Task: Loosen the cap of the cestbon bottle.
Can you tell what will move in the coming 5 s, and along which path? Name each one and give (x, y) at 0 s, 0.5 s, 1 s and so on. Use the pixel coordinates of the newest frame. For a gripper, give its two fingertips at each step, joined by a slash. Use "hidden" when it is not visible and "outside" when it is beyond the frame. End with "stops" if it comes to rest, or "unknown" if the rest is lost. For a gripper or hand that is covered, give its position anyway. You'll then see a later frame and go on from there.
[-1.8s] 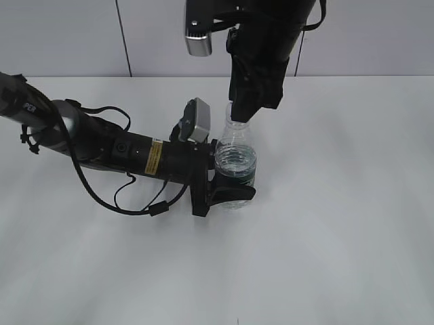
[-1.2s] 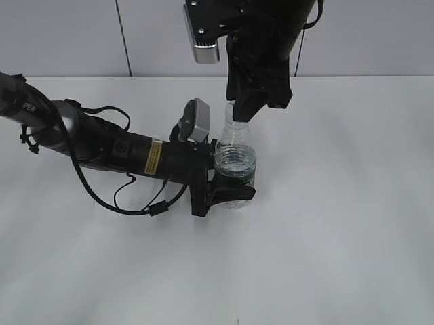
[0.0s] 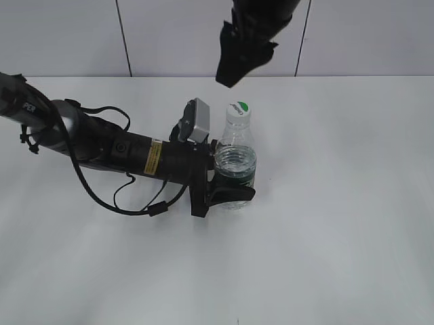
robot's right gripper: (223, 80)/(228, 55) (211, 37)/(245, 38) (219, 70)/(254, 75) (223, 86)/(257, 90) (221, 105)/(255, 108) (221, 107)/(255, 110) (221, 107)/(255, 110) (221, 109)/(255, 112) (222, 114)/(252, 116) (225, 114)/(247, 115) (228, 118)/(244, 111)

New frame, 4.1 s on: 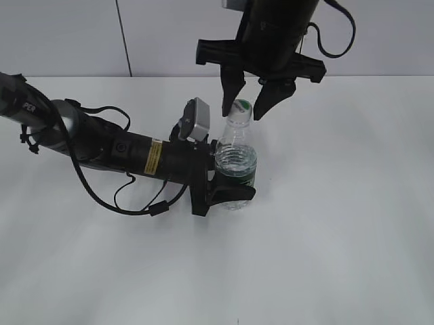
white and green bottle cap: (240, 110) (240, 110) (240, 110) (239, 110) (239, 110) (244, 94) (296, 83) (348, 73) (373, 112) (369, 143) (353, 158)
robot's right gripper: (224, 114)/(249, 116) (226, 114)/(247, 115) (229, 119)/(243, 110) (234, 122)/(238, 107) (236, 121)/(237, 105) (239, 105)/(242, 89) (273, 88)/(285, 79) (340, 69)/(356, 66) (362, 120)/(379, 117) (356, 145)/(373, 144) (341, 161)/(357, 160)

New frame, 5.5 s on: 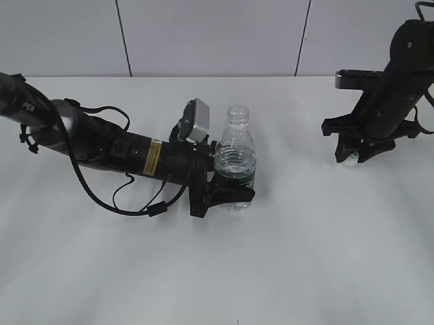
white and green bottle cap: (350, 158) (348, 165) (347, 169) stops
robot's left gripper: (253, 177)/(255, 196) (253, 177)/(255, 196) (253, 177)/(255, 196) (253, 177)/(255, 196) (254, 177)/(255, 196) (254, 175)/(256, 197) (259, 152)/(264, 175) (263, 117)/(268, 137) (229, 64)/(240, 76) (144, 53)/(164, 53) (100, 46)/(121, 44)
robot's right gripper: (337, 161)/(353, 161) (335, 172)/(351, 172) (334, 173)/(352, 172) (336, 157)/(358, 156) (361, 86)/(387, 85) (370, 70)/(396, 68) (371, 69)/(397, 68) (373, 66)/(400, 65) (385, 45)/(412, 44) (388, 52)/(416, 51) (390, 61)/(418, 60)

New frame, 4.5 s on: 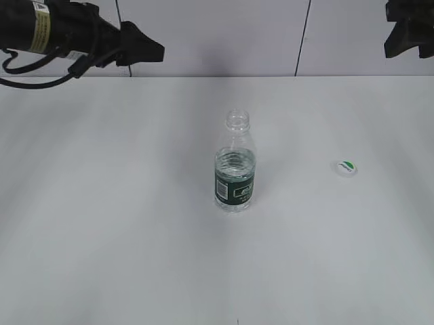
robot's left gripper: (142, 53)/(162, 53) (99, 46)/(119, 43) (75, 39)/(97, 34) (24, 25)/(53, 23) (23, 61)/(52, 62) outside/(23, 66) outside/(13, 101) outside/(24, 114) outside/(32, 125) outside/(33, 135) outside/(30, 127)
robot's right gripper: (388, 52)/(416, 51) (390, 61)/(418, 60) (392, 65)/(420, 63) (394, 66)/(422, 65) (396, 72)/(424, 70) (402, 81)/(431, 78) (413, 90)/outside (414, 93)/outside (416, 96)/outside (420, 102)/outside (428, 108)/outside

